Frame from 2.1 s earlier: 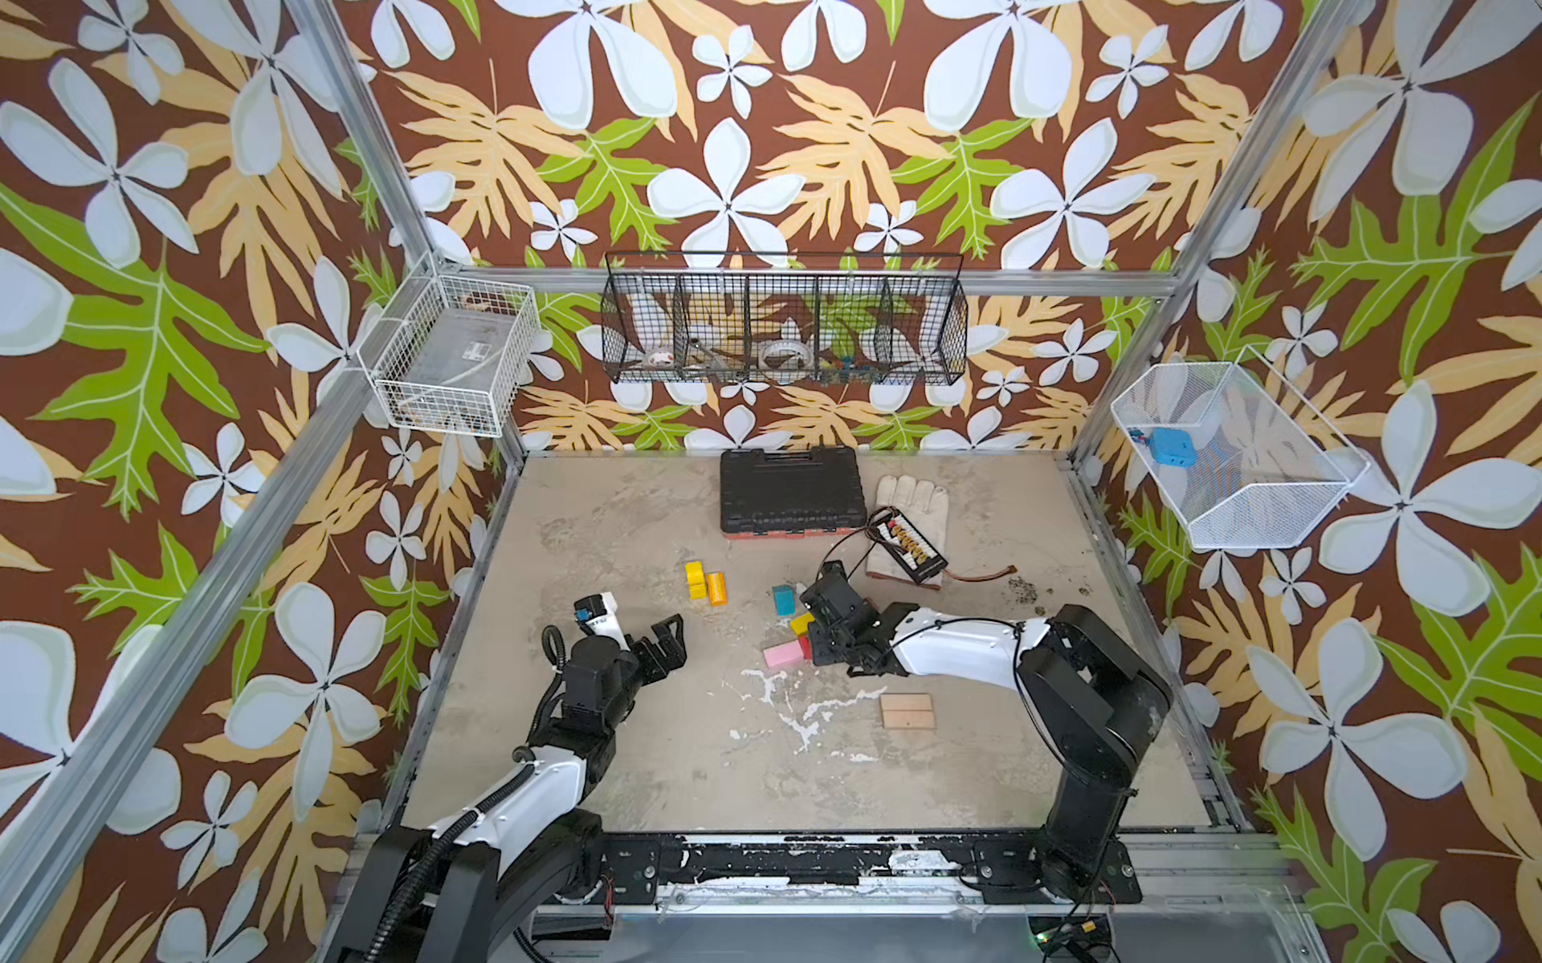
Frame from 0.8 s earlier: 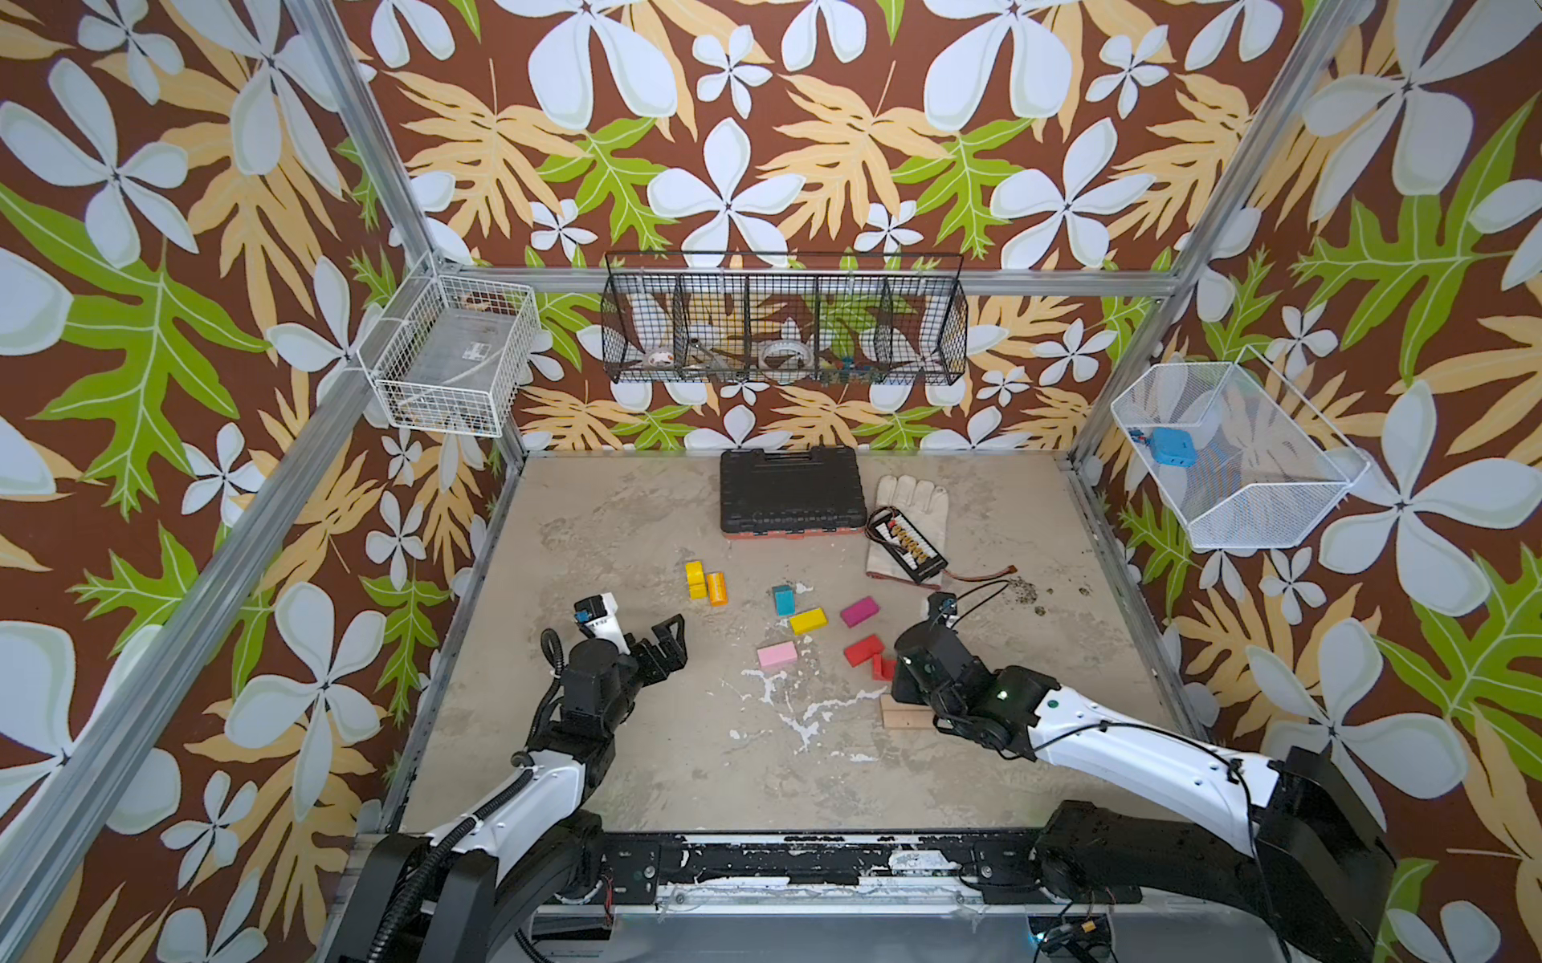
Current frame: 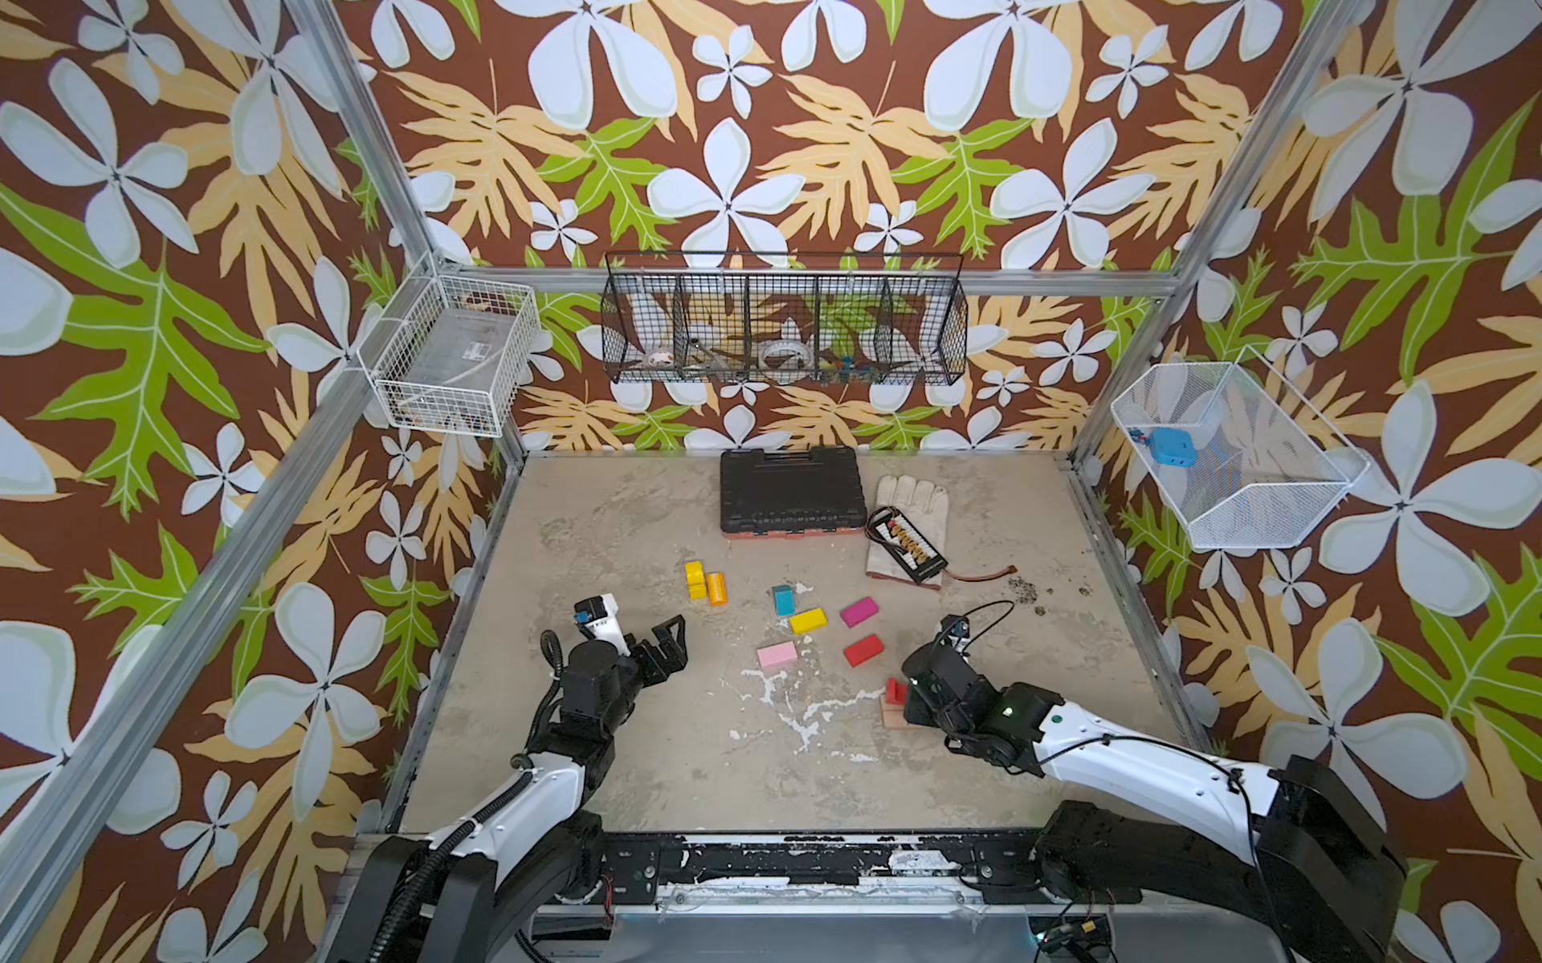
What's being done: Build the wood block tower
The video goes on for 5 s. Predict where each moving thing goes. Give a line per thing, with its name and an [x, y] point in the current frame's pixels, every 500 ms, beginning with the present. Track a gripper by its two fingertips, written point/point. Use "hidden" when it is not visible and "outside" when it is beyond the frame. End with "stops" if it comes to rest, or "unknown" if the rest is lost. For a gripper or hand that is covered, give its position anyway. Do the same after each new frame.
robot's left gripper: [633, 636]/[681, 619] [633, 636]/[681, 619] [633, 636]/[681, 619] [634, 636]/[681, 619] [635, 636]/[682, 620] [634, 636]/[682, 619] [630, 633]/[679, 613] [601, 640]/[648, 610] [586, 651]/[631, 619] stops
robot's right gripper: [921, 688]/[924, 688] [921, 689]/[925, 690] [919, 689]/[927, 690] [916, 688]/[934, 690] [899, 651]/[932, 655] [862, 631]/[902, 632] [842, 632]/[881, 631] [753, 625]/[788, 617] [696, 613]/[730, 602] [673, 595]/[702, 585] [675, 591]/[700, 583]

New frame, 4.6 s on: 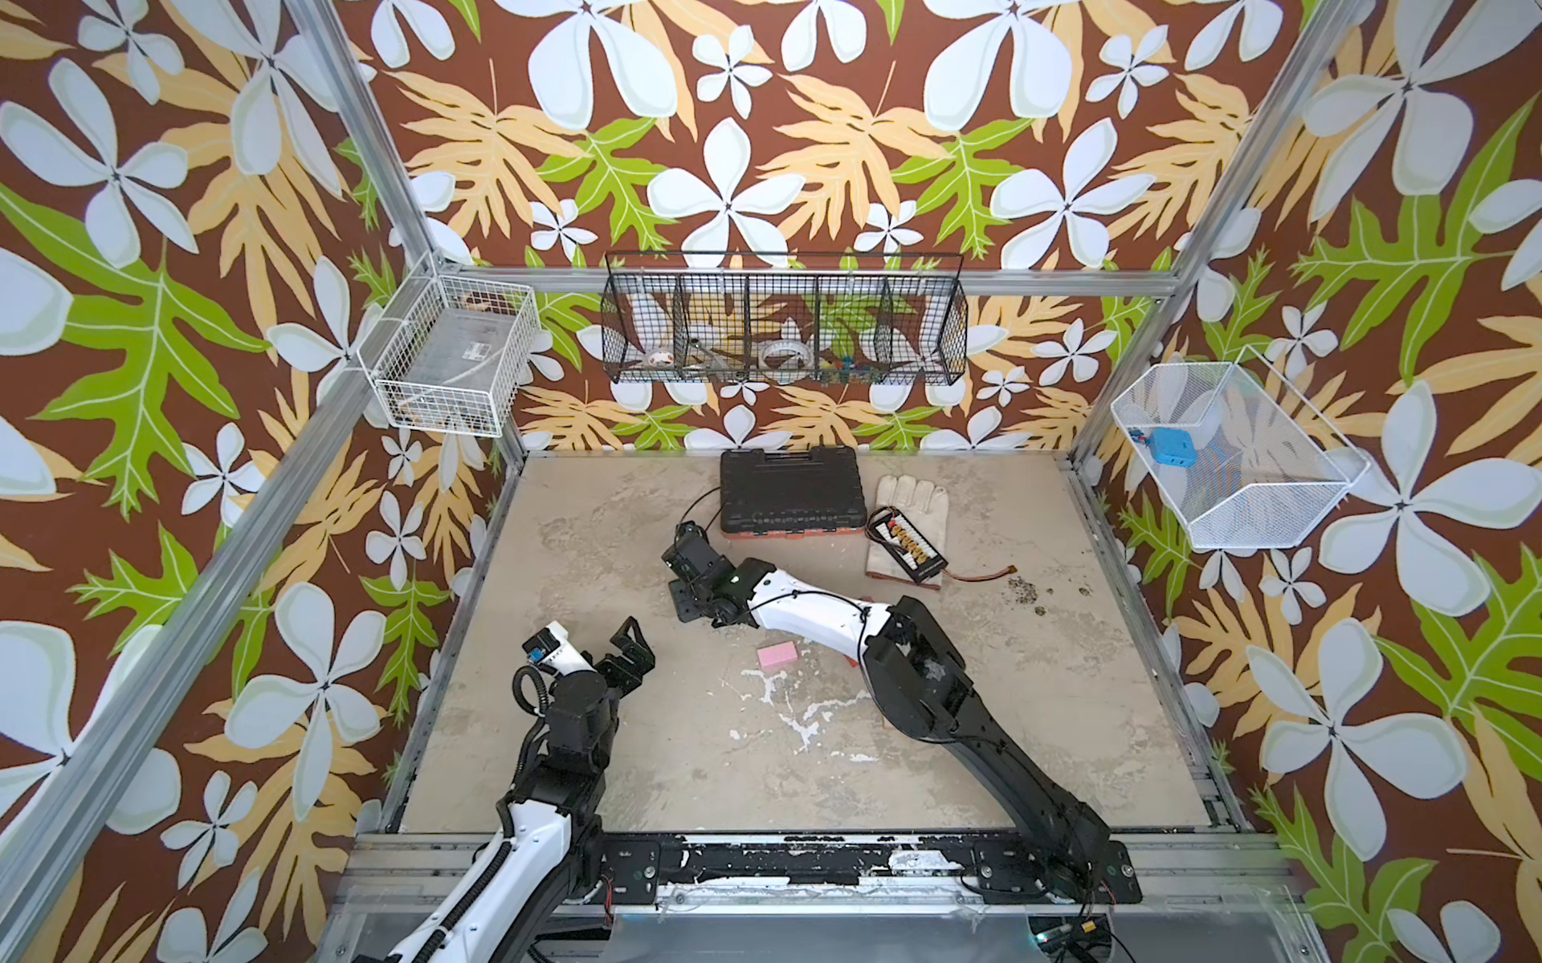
robot's right gripper: [676, 595]/[704, 585] [678, 590]/[697, 584] [724, 635]/[737, 629] [784, 739]/[796, 729] [803, 751]/[815, 742] [789, 747]/[807, 733] [805, 737]/[833, 719] [815, 733]/[845, 716] [801, 726]/[832, 712] [810, 726]/[835, 716] [811, 713]/[833, 706]

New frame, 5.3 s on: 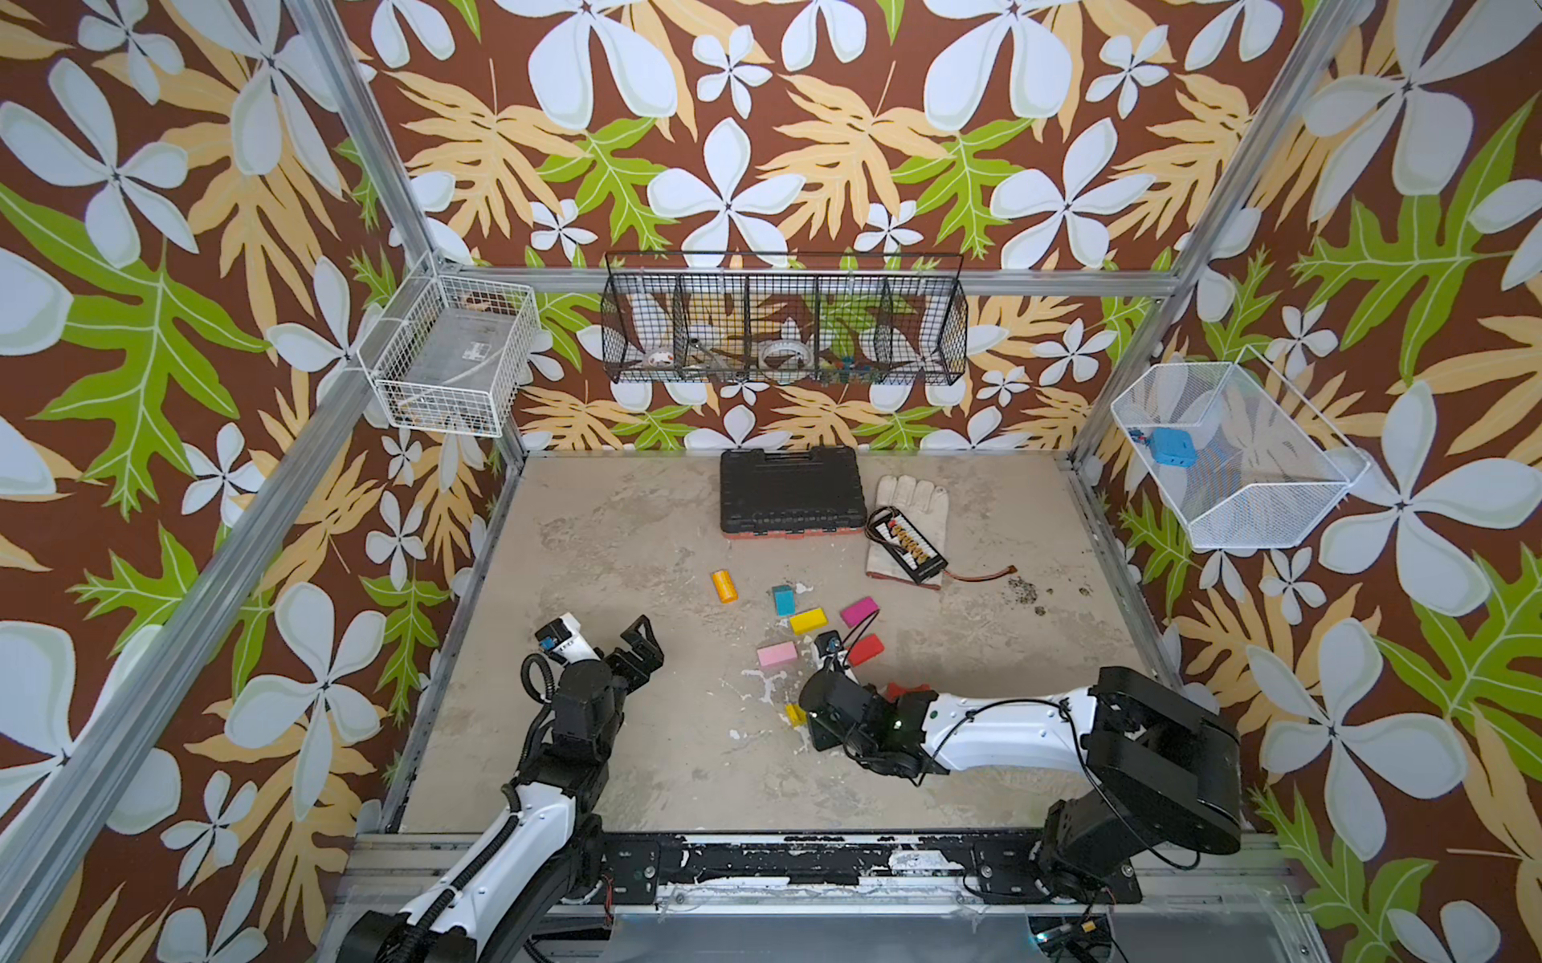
yellow arch block: [805, 710] [807, 710] [817, 709] [855, 708] [897, 715] [913, 717] stops
robot's right gripper: [809, 704]/[830, 698] [808, 697]/[817, 694] [822, 695]/[826, 694] [882, 699]/[885, 698] [923, 704]/[926, 704] [925, 709]/[929, 709] [923, 707]/[926, 707] [919, 706]/[930, 707] [924, 708]/[931, 708] [918, 700]/[943, 703] [920, 684]/[941, 686]

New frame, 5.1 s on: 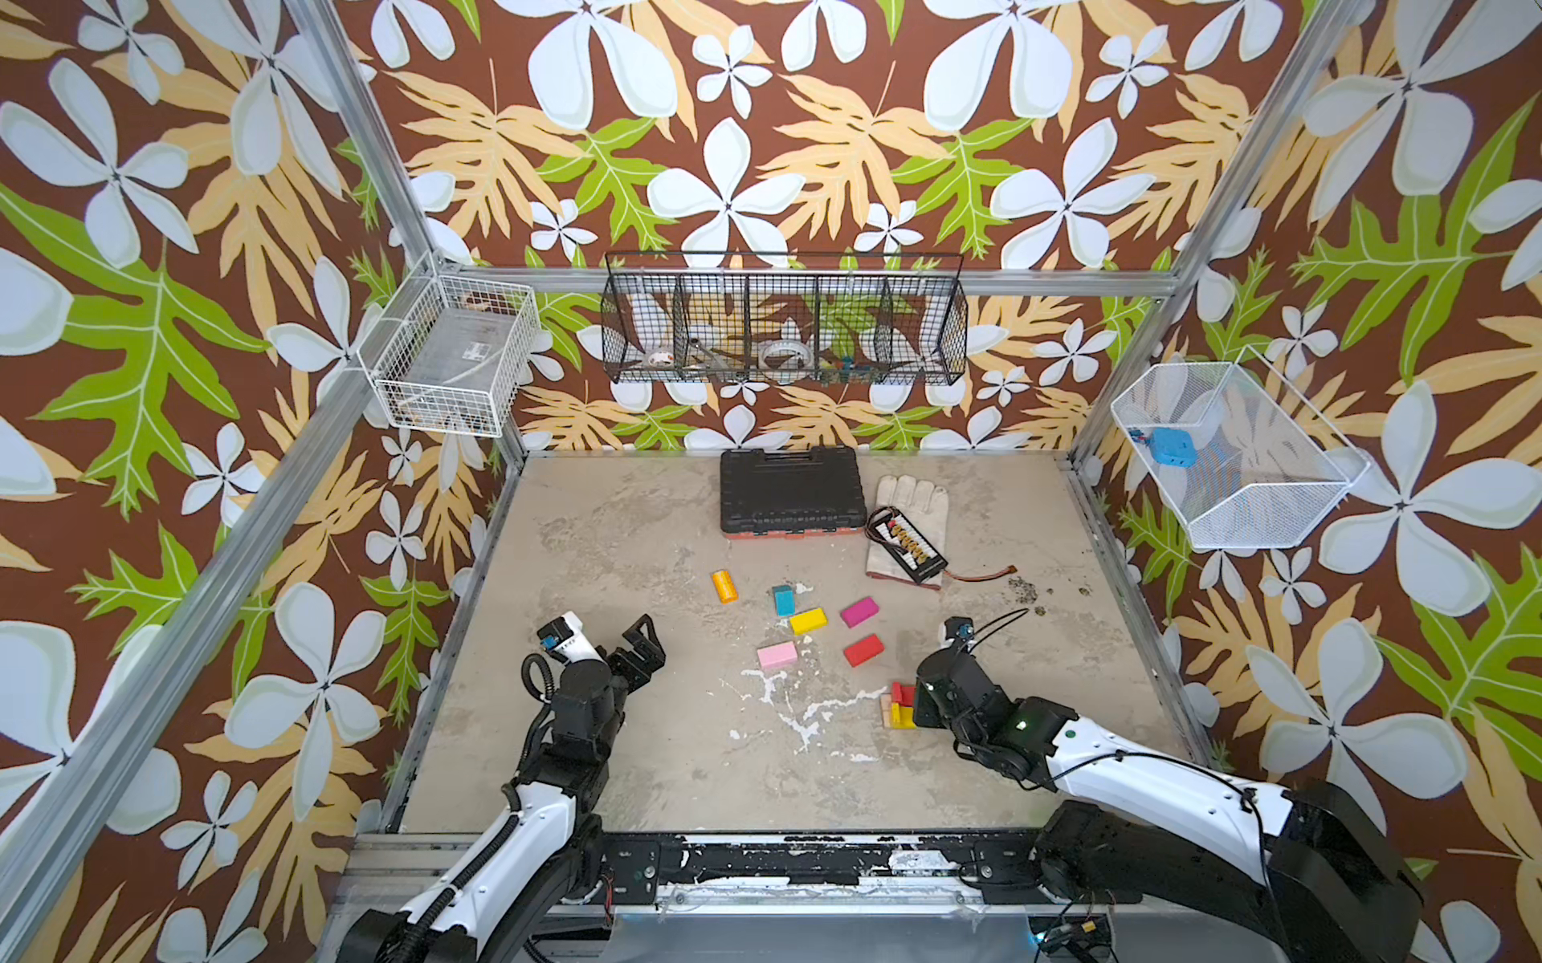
robot's left gripper: [602, 648]/[647, 618] [602, 648]/[647, 618] [602, 648]/[647, 618] [602, 648]/[647, 618] [629, 630]/[666, 604] [659, 641]/[686, 609] stops
robot's right gripper: [918, 683]/[936, 685] [920, 684]/[926, 685] [922, 687]/[928, 687] [920, 687]/[931, 688] [913, 668]/[940, 671] [853, 627]/[886, 627] [834, 634]/[879, 629] [829, 647]/[878, 640] [841, 649]/[888, 643] [831, 655]/[868, 649] [822, 666]/[859, 661]

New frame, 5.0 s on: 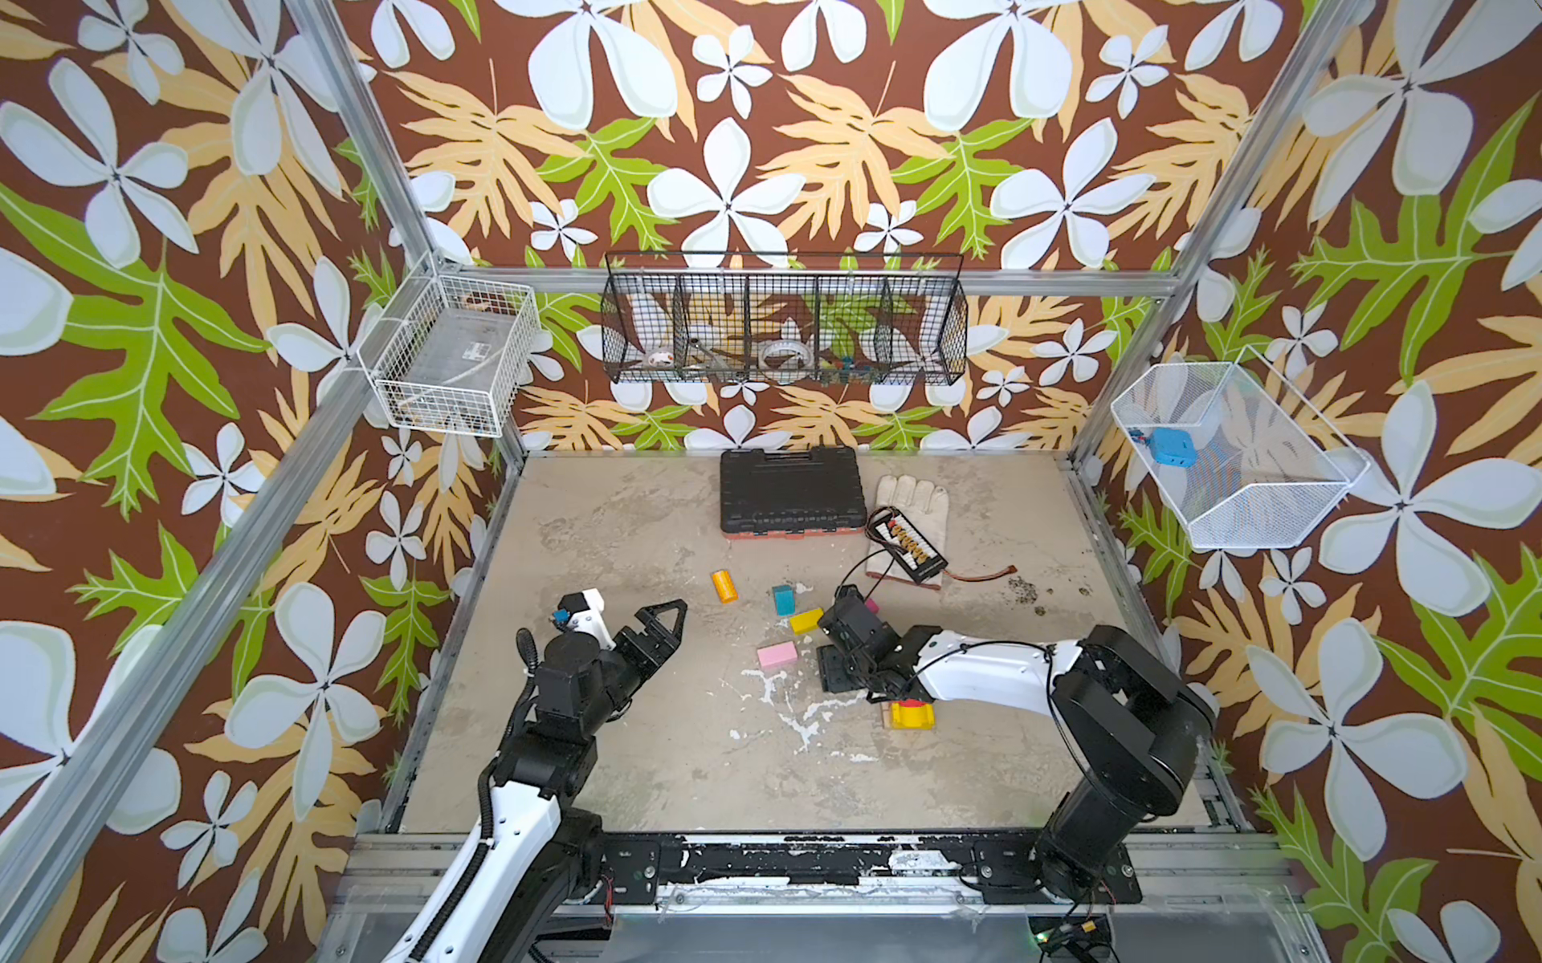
robot's left gripper: [655, 637]/[683, 604] [657, 638]/[685, 604] [646, 633]/[679, 602] [635, 633]/[684, 620] stops
robot's right gripper: [822, 666]/[859, 661] [821, 669]/[860, 662] [825, 670]/[857, 665] [841, 652]/[873, 648] [896, 680]/[930, 678] [904, 709]/[938, 709] [896, 695]/[931, 695] stops

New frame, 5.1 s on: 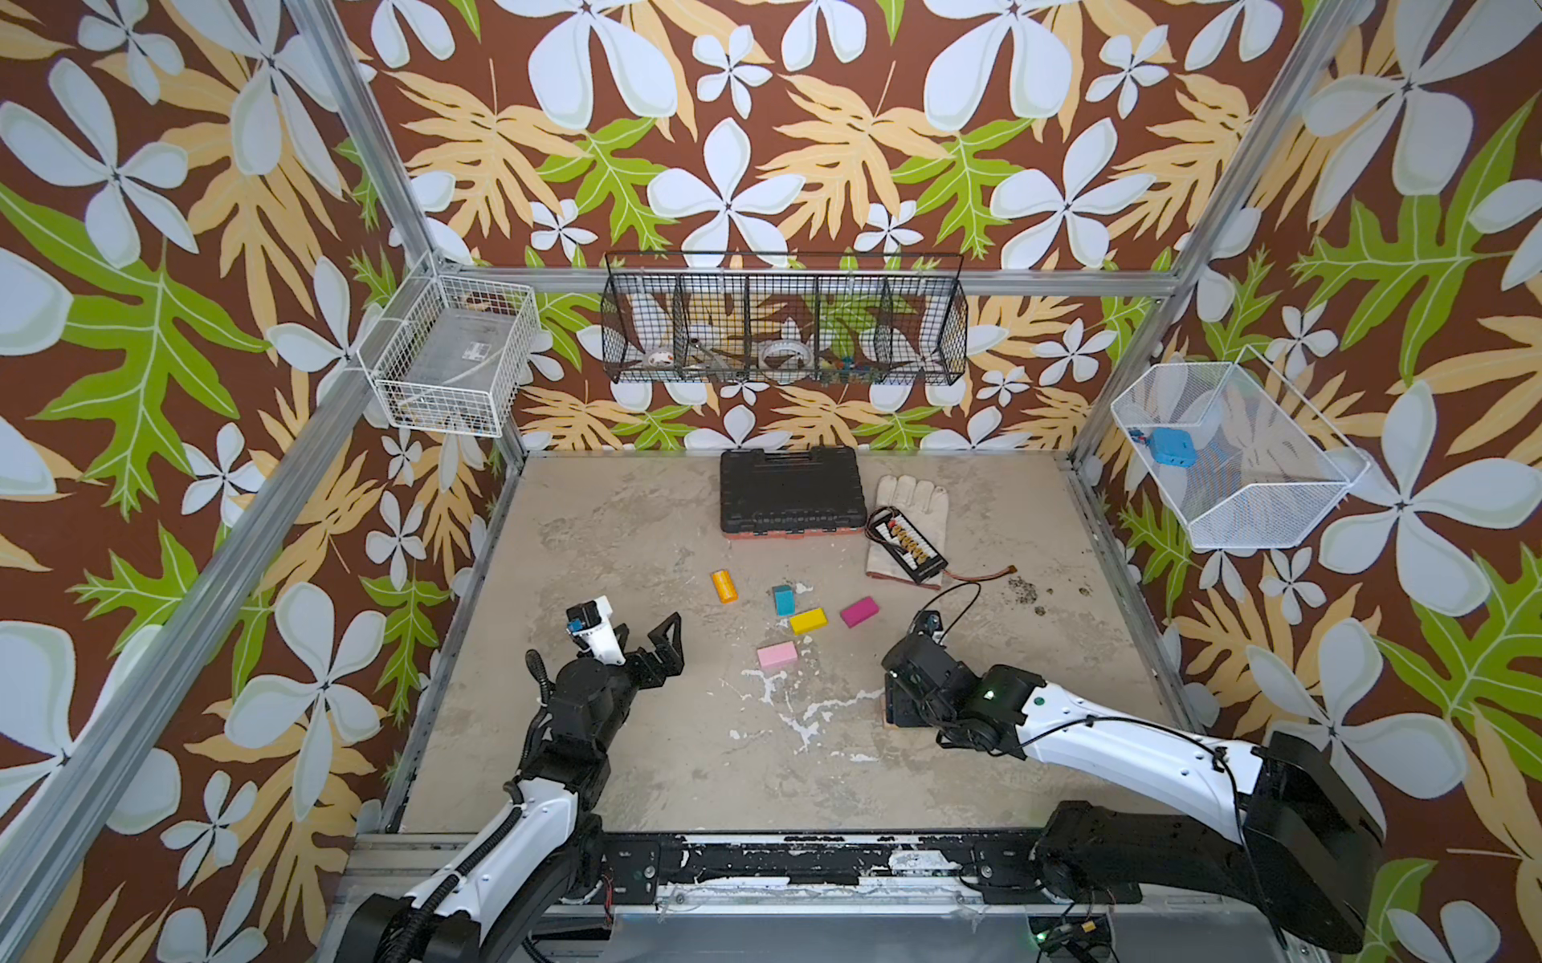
robot's right gripper: [888, 692]/[931, 692] [887, 694]/[933, 694] [889, 694]/[930, 694] [881, 665]/[935, 665] [845, 631]/[903, 626] [799, 630]/[851, 621] [781, 625]/[828, 615] [775, 626]/[822, 614] [782, 623]/[818, 615] [786, 624]/[816, 617] [826, 615]/[858, 610]

